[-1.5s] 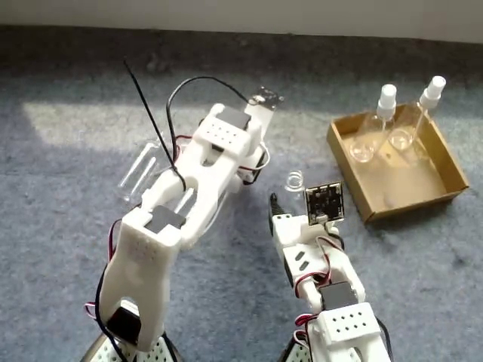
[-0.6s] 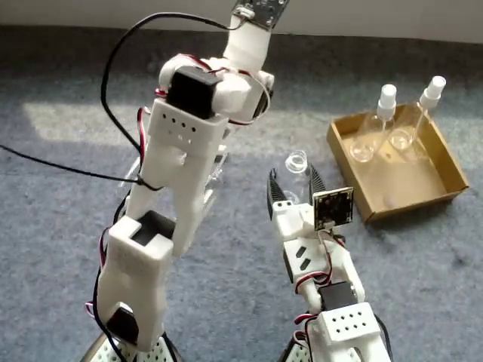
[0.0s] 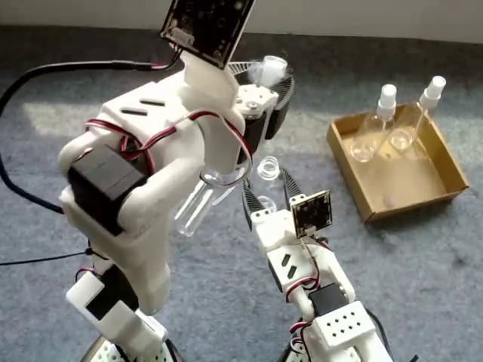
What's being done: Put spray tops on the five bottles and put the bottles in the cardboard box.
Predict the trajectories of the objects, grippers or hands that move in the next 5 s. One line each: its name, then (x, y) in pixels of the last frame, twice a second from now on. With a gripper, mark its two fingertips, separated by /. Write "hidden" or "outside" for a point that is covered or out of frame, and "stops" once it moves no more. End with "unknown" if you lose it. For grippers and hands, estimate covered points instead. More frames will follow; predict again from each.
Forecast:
white spray top with tube: (266, 87) (268, 90) (270, 92) (244, 88) (196, 129) (196, 138) (234, 109) (252, 103) (256, 117) (259, 128) (258, 128)
left gripper: (259, 63)/(292, 71) (264, 62)/(298, 73) (270, 61)/(304, 74) (235, 53)/(280, 67) (185, 98)/(228, 115) (186, 110)/(226, 125) (224, 82)/(261, 93) (243, 77)/(278, 89) (248, 93)/(282, 104) (253, 105)/(285, 117) (253, 104)/(285, 116)

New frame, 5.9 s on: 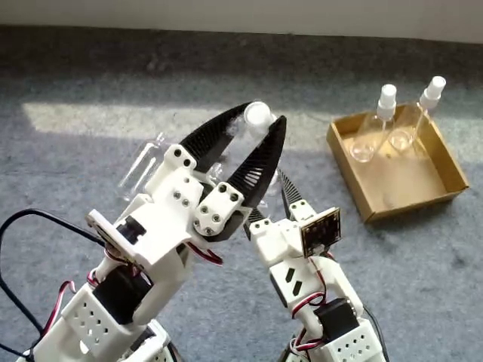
white spray top with tube: (257, 127) (259, 140) (261, 153) (263, 162) (266, 165) (268, 167) (271, 173) (270, 178) stops
left gripper: (252, 102)/(285, 115) (255, 117)/(285, 130) (258, 132)/(284, 144) (261, 143)/(284, 154) (263, 146)/(286, 158) (266, 150)/(288, 163) (272, 154)/(290, 169) (271, 160)/(289, 175) (264, 162)/(282, 176) (239, 166)/(256, 179) (214, 170)/(231, 181)

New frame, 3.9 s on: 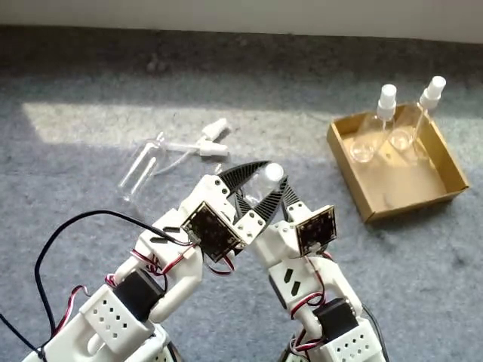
clear plastic bottle: (262, 193) (262, 193) (263, 192) (265, 191) (281, 184) (339, 168) (397, 153) (444, 143) (441, 153) (435, 163) (435, 158)
white spray top with tube: (269, 179) (269, 178) (270, 177) (272, 176) (290, 171) (354, 161) (417, 148) (464, 127) (460, 134) (451, 146) (453, 139)
left gripper: (269, 161)/(288, 176) (244, 165)/(262, 178) (219, 169)/(236, 181) (185, 175)/(202, 183) (131, 187)/(149, 188) (136, 211)/(153, 214) (139, 231)/(157, 235) stops
right gripper: (238, 185)/(281, 176) (238, 184)/(282, 176) (239, 184)/(282, 176) (241, 183)/(284, 176) (258, 177)/(302, 172) (317, 154)/(365, 158) (380, 133)/(428, 145) (441, 119)/(474, 141) (430, 131)/(464, 154) (423, 144)/(457, 163) (425, 138)/(458, 157)

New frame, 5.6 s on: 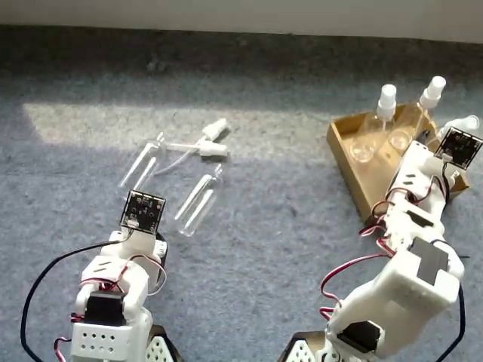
right gripper: (428, 130)/(460, 151) (429, 130)/(460, 150) (429, 130)/(459, 148) (426, 128)/(463, 147) (425, 128)/(466, 147) (425, 128)/(469, 148) (425, 128)/(472, 148) (421, 135)/(471, 153) (417, 142)/(469, 159) (412, 153)/(469, 170) (371, 155)/(432, 161)

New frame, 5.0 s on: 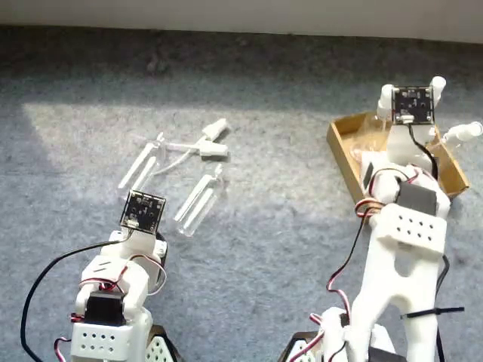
clear plastic bottle: (199, 202) (199, 202) (199, 202) (199, 202) (201, 204) (211, 211) (242, 224) (271, 234) (287, 242) (286, 279) (291, 276)
left gripper: (139, 231)/(157, 235) (127, 230)/(146, 233) (120, 232)/(138, 234) (112, 234)/(131, 235) stops
right gripper: (371, 155)/(432, 161) (300, 164)/(360, 160) (259, 174)/(313, 173) (217, 184)/(266, 186) (186, 193)/(229, 198) (201, 199)/(232, 205) (228, 211)/(259, 208) (252, 219)/(283, 209) (267, 208)/(297, 197) (273, 200)/(303, 189) (276, 219)/(307, 204)

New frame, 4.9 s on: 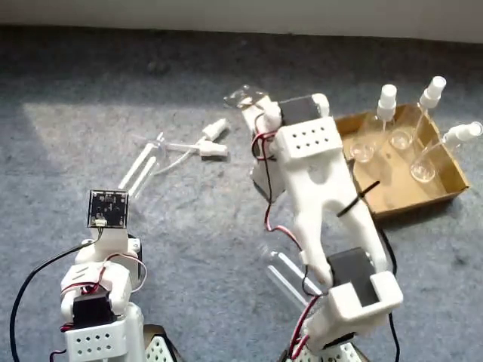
clear plastic bottle: (291, 277) (292, 275) (292, 275) hidden hidden hidden hidden (300, 247) (303, 225) (303, 184) (309, 177)
left gripper: (110, 235)/(129, 236) (110, 235)/(129, 236) (110, 235)/(129, 236) (110, 235)/(129, 236) (110, 235)/(129, 236) (110, 235)/(129, 236) (112, 234)/(131, 236) (118, 232)/(137, 234) (121, 231)/(140, 233) stops
right gripper: (276, 212)/(306, 198) (277, 246)/(310, 227) (278, 276)/(312, 252) (272, 287)/(305, 257) (274, 287)/(304, 260) (276, 286)/(302, 262) (277, 277)/(305, 257) (280, 256)/(314, 242) (280, 225)/(320, 213) (274, 186)/(323, 173) (288, 174)/(331, 166)

